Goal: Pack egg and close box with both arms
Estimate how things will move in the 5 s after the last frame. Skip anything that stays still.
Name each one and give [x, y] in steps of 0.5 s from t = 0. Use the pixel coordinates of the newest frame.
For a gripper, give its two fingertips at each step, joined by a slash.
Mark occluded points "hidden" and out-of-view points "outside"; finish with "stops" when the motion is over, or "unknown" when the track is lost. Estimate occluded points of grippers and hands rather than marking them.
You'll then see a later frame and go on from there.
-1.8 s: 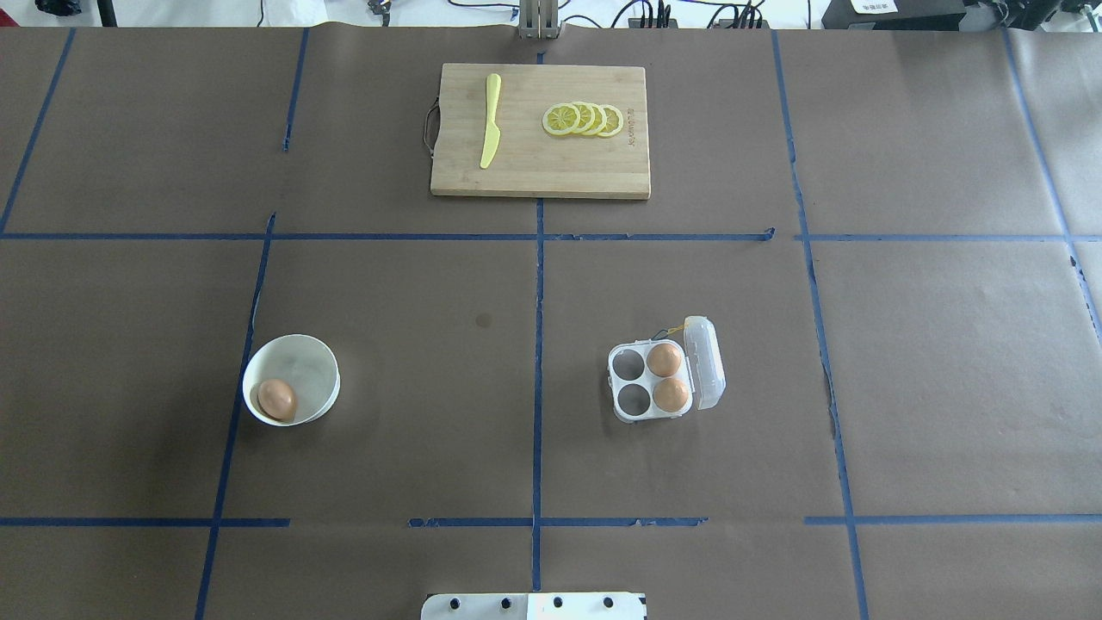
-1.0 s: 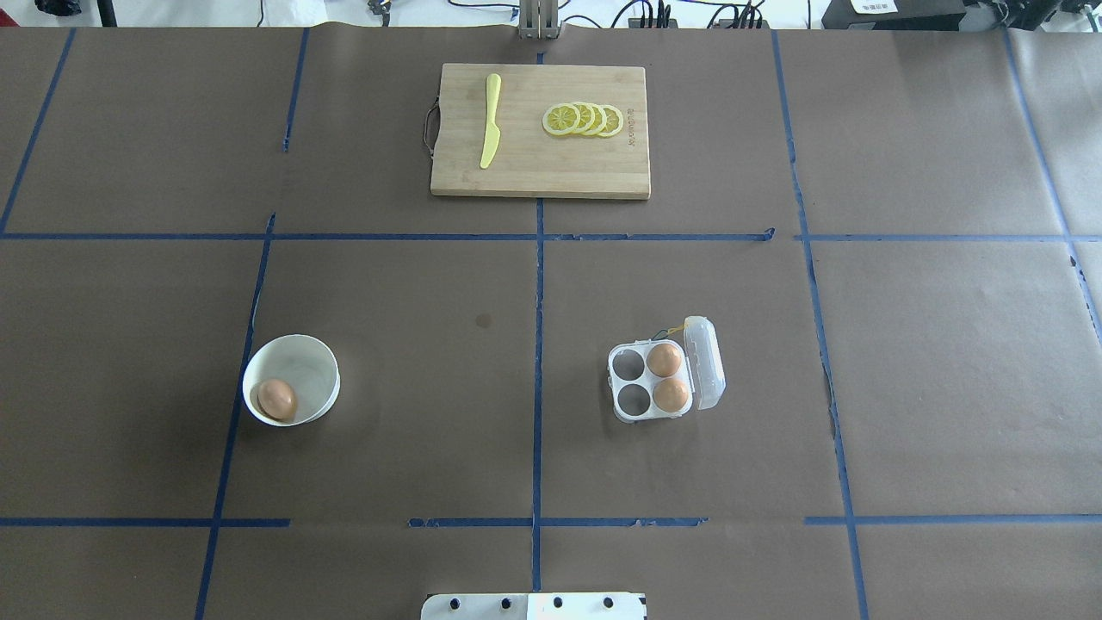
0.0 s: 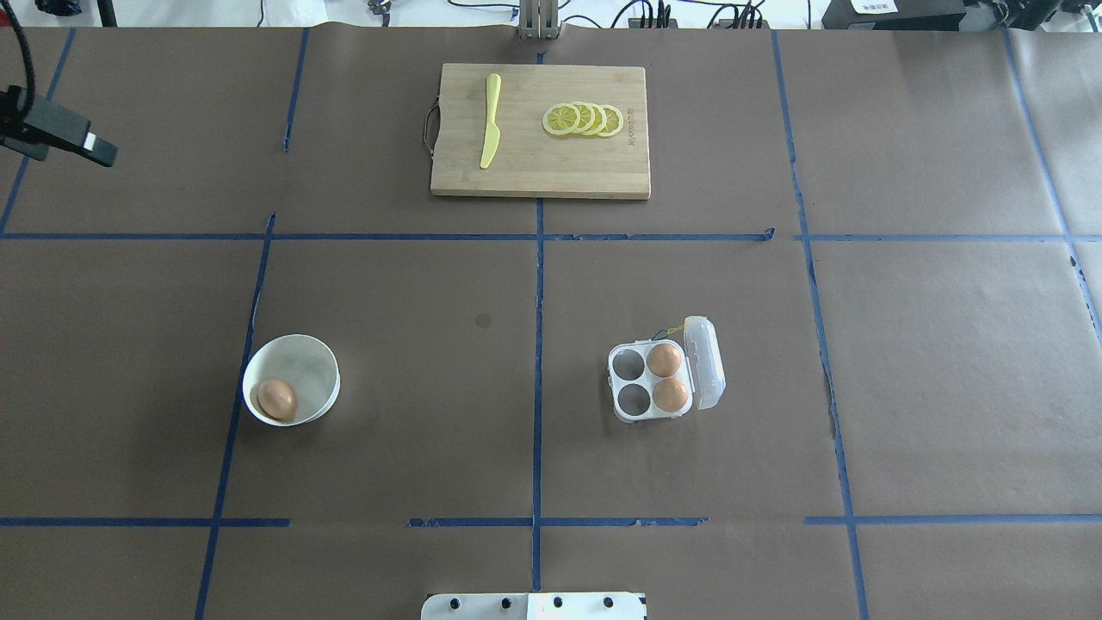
robot's left gripper: [55, 156]/[118, 162] [201, 278]/[272, 260] [248, 351]/[312, 329] [251, 372]/[310, 354] [255, 381]/[311, 365] [256, 386]/[309, 371] [259, 395]/[311, 382] [260, 398]/[311, 385] [260, 398]/[309, 386] [270, 396]/[305, 387] [273, 395]/[307, 387]

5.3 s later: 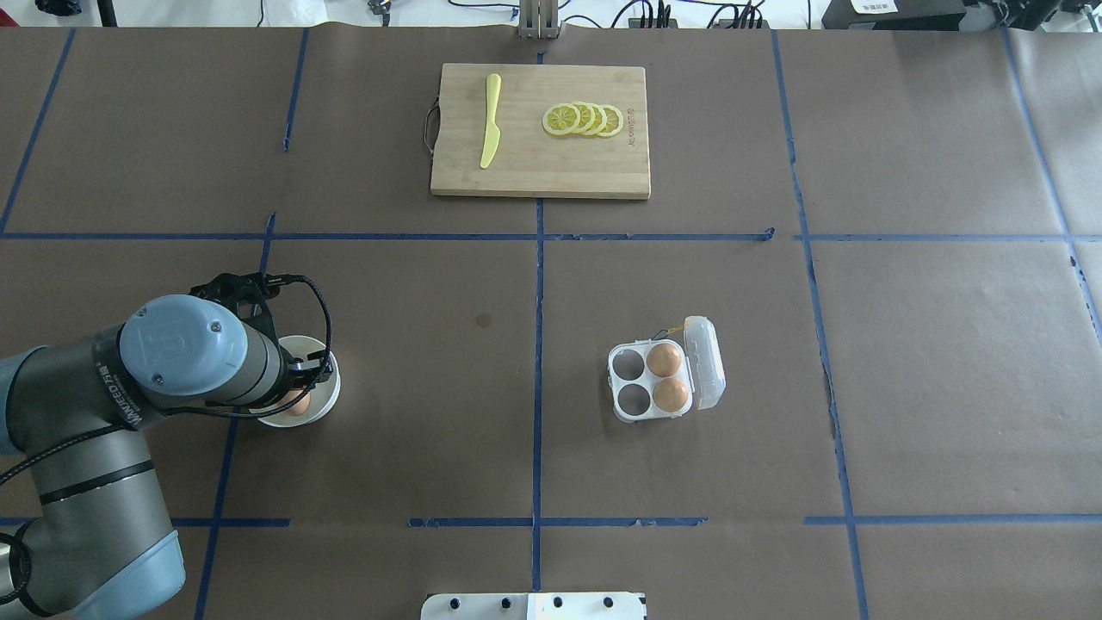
brown egg: [294, 398] [310, 371] [421, 326] [536, 314] [605, 334] [637, 348] [633, 357] [632, 360] hidden [628, 363] [628, 363]
robot's left gripper: [273, 390]/[308, 381] [274, 366]/[310, 356] [399, 319]/[433, 305] [518, 309]/[548, 297] [596, 333]/[628, 327] [623, 346]/[656, 344] [621, 354]/[653, 353] [611, 357]/[666, 354] [606, 334]/[672, 331] [548, 288]/[618, 289] [433, 236]/[503, 245]
robot's right gripper: outside outside outside outside outside outside outside outside outside outside [935, 272]/[980, 284]

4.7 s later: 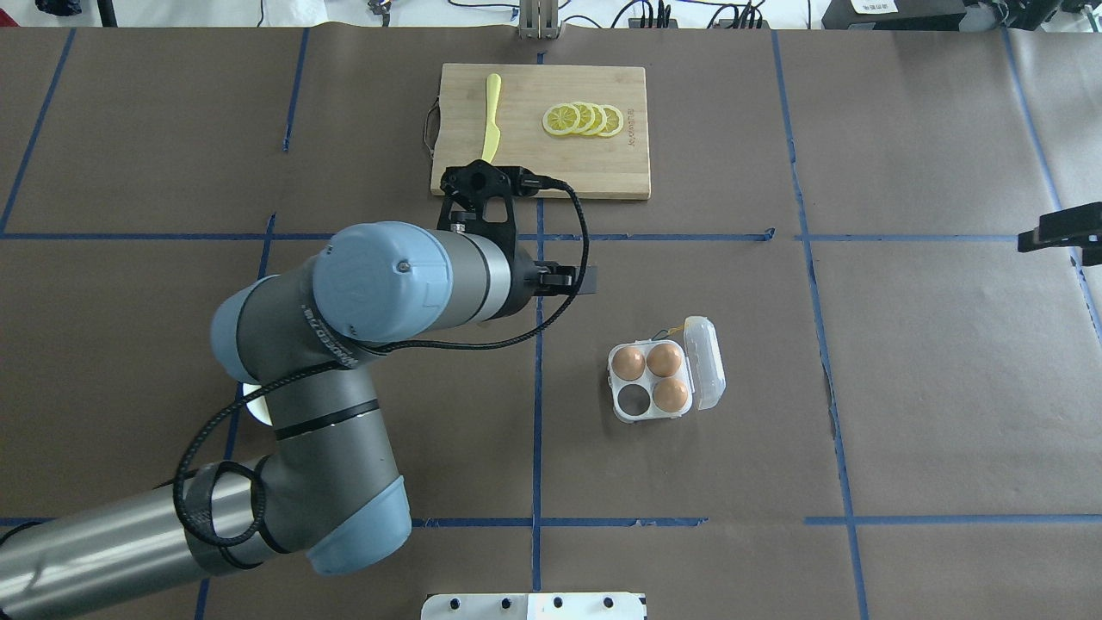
robot's left gripper: [507, 273]/[578, 278] [377, 207]/[448, 217] [255, 168]/[330, 182] [228, 156]/[305, 171] [220, 163]/[296, 177] [145, 175]/[219, 194] outside/[44, 153] outside outside outside outside
robot's right gripper: [1018, 244]/[1077, 256] [904, 298]/[929, 304] [779, 356]/[779, 356] [672, 372]/[672, 372] [569, 360]/[569, 360] [554, 289]/[597, 302] [679, 196]/[747, 210] [902, 173]/[967, 172] outside outside outside

